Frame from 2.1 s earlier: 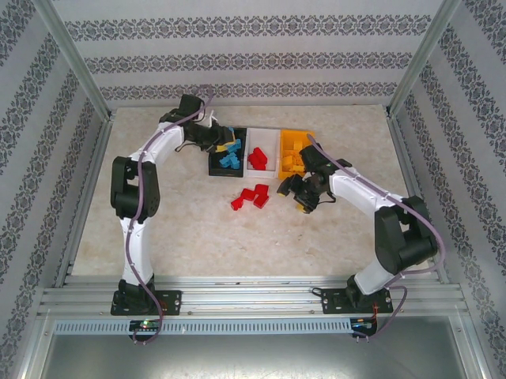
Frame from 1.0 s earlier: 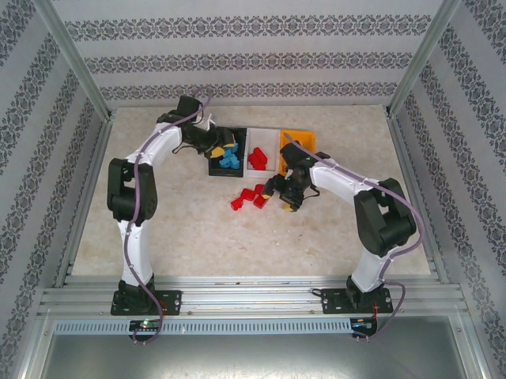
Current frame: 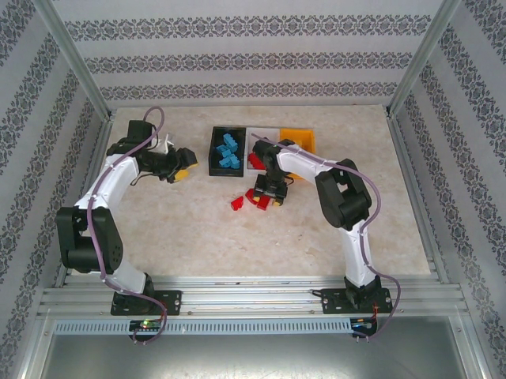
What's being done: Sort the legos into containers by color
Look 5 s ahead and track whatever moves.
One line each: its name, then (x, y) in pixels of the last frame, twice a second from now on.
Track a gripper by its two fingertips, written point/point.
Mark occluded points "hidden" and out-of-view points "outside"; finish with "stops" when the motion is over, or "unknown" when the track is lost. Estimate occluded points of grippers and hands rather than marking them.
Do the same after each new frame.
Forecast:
red lego brick: (263, 202) (271, 203) (266, 173) (260, 153) stops
robot's left gripper: (188, 173)/(198, 164) (189, 173)/(198, 164) (195, 177)/(205, 169) (210, 212)/(226, 203) (208, 214)/(227, 204) (209, 210)/(229, 202) (214, 204)/(235, 202) (224, 202)/(244, 203) (231, 203)/(246, 207) (231, 206)/(238, 208) (229, 219)/(234, 220)
robot's right gripper: (259, 200)/(273, 204) (270, 207)/(277, 208) (259, 170)/(266, 172) (263, 147)/(270, 152) (259, 144)/(272, 152) (263, 157)/(280, 167) (269, 212)/(287, 221) (260, 215)/(279, 223) (270, 210)/(288, 220) (278, 212)/(296, 222) (272, 215)/(290, 225)

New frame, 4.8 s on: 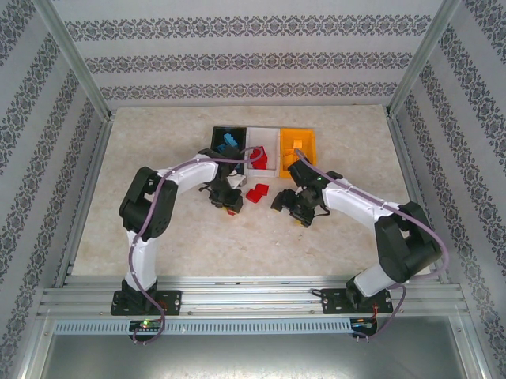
red lego brick: (232, 209) (240, 188) (247, 167) (262, 149) (264, 147) (262, 145) hidden hidden hidden hidden (264, 147)
red lego brick: (254, 196) (254, 196) (254, 196) (254, 196) (254, 196) (254, 196) (253, 196) (252, 196) (254, 187) (257, 165) (261, 144)
robot's left gripper: (231, 211)/(236, 212) (234, 209)/(239, 209) (245, 169)/(250, 166) (259, 143)/(268, 138) (260, 146)/(274, 139) (220, 165)/(237, 160) (185, 185)/(202, 179) (185, 190)/(202, 184) (186, 191)/(203, 185) (189, 191)/(207, 184) (189, 192)/(208, 184)
robot's right gripper: (276, 211)/(294, 221) (264, 224)/(282, 233) (264, 224)/(283, 233) (270, 225)/(289, 234) (273, 225)/(292, 234) (262, 205)/(281, 214) (244, 189)/(263, 196) (246, 192)/(263, 198) (249, 194)/(259, 198) (256, 180)/(267, 185) (257, 133)/(271, 142)

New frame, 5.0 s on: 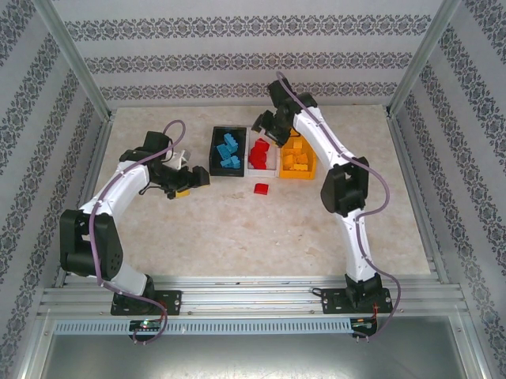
red lego brick: (262, 189) (262, 189) (262, 189) (262, 189) (262, 189) (262, 189) (263, 189) (264, 192) (266, 194) (266, 136) (267, 143)
robot's right gripper: (257, 133)/(271, 143) (262, 143)/(278, 153) (271, 173)/(290, 182) (255, 185)/(279, 189) (249, 183)/(271, 186) (253, 188)/(272, 189) (258, 191)/(270, 191) (263, 196)/(275, 197) (259, 192)/(269, 199) (259, 132)/(269, 142) (261, 138)/(276, 150)

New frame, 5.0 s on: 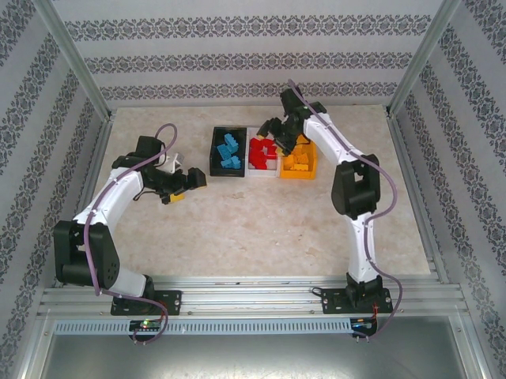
robot's left gripper: (184, 196)/(205, 186) (187, 194)/(207, 183) (165, 180)/(189, 167) (158, 181)/(186, 180) (152, 179)/(181, 179) (127, 185)/(156, 180) (138, 181)/(165, 177) (145, 189)/(171, 187) (145, 178)/(172, 176) stops
robot's right gripper: (262, 138)/(276, 150) (282, 142)/(306, 155) (311, 160)/(339, 158) (329, 168)/(357, 169) (329, 175)/(356, 176) (330, 167)/(357, 168) (329, 167)/(355, 169) (328, 165)/(354, 166) (328, 174)/(355, 175) stops

